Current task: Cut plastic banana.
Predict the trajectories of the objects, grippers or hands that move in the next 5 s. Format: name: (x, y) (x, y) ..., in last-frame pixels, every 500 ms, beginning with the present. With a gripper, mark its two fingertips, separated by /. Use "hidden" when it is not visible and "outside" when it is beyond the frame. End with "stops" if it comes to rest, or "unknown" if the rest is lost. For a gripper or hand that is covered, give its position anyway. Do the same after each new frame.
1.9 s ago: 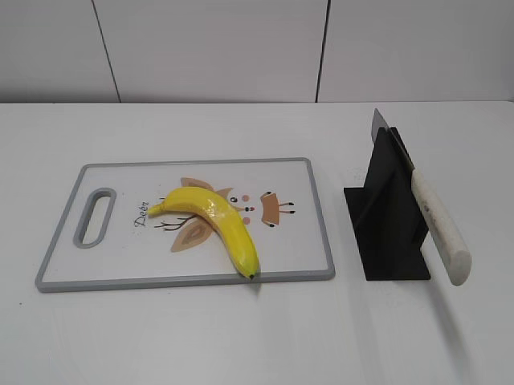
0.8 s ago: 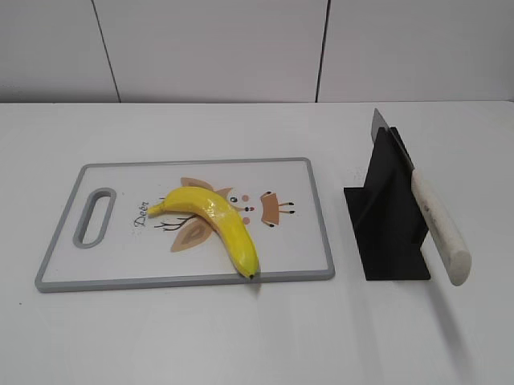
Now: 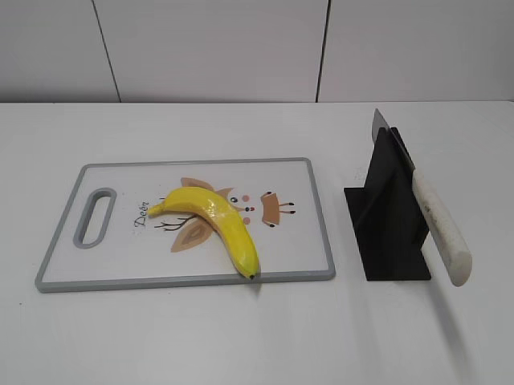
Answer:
knife with white handle: (424, 199) (424, 199) (424, 199) (424, 199) (430, 197) (446, 131) (402, 58) (338, 78) (275, 98) (232, 119) (234, 129)
robot's left gripper: outside outside outside outside outside outside outside outside (100, 81)/(98, 133) (149, 93)/(145, 129) (155, 120)/(153, 137)
robot's right gripper: outside (492, 234)/outside (421, 237)/(480, 232) (416, 258)/(446, 257) (426, 253)/(443, 253) (447, 191)/(465, 192) (460, 135)/(473, 127) (428, 151)/(431, 138) (355, 143)/(353, 132) (320, 138)/(317, 128) (316, 143)/(313, 133)

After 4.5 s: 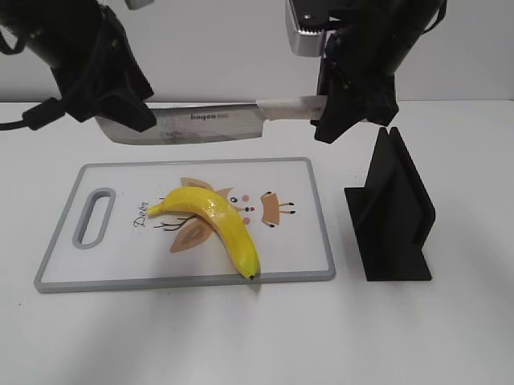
knife with white handle: (231, 120) (234, 129) (234, 131) (231, 127) (235, 148) (239, 187) (232, 148) (228, 112) (236, 106) (251, 97) (279, 72)
robot's left gripper: (150, 95)/(146, 129) (155, 121)/(153, 137) (150, 126)/(147, 143) (149, 140)/(149, 140) (155, 153)/(155, 153) (176, 210)/(176, 210) (164, 167)/(164, 168) (140, 118)/(140, 118) (139, 105)/(139, 124) (127, 20)/(141, 71) outside/(23, 86)
robot's right gripper: (320, 139)/(317, 129) (316, 143)/(313, 133) (315, 142)/(312, 132) (307, 139)/(305, 130) (313, 152)/(311, 143) (309, 225)/(308, 216) (310, 177)/(309, 167) (306, 120)/(306, 108) (305, 119)/(304, 109) (312, 115)/(313, 106) (322, 80)/(330, 74)

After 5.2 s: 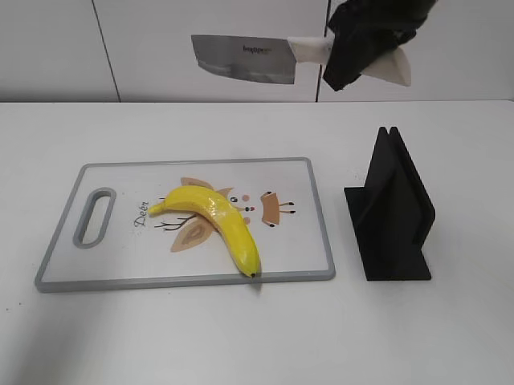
knife with white handle: (294, 60) (348, 81) (418, 98) (444, 137) (447, 147) (438, 154) (439, 146) (442, 150) (438, 178) (431, 208) (430, 212)
robot's right gripper: (331, 81)/(341, 77) (374, 118)/(387, 115) (426, 132)/(443, 133) (458, 186)/(476, 187) (456, 173)/(474, 174) (440, 195)/(457, 196) (443, 174)/(460, 176) (450, 173)/(467, 174) (439, 203)/(456, 203) (431, 221)/(456, 222) (411, 192)/(475, 190)

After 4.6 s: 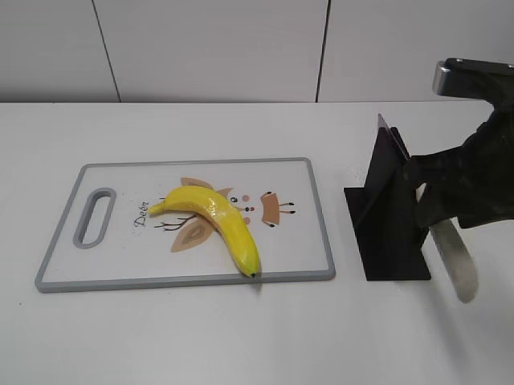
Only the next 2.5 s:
robot's right gripper: (424, 221)/(460, 223) (418, 185)/(482, 180) outside outside outside outside

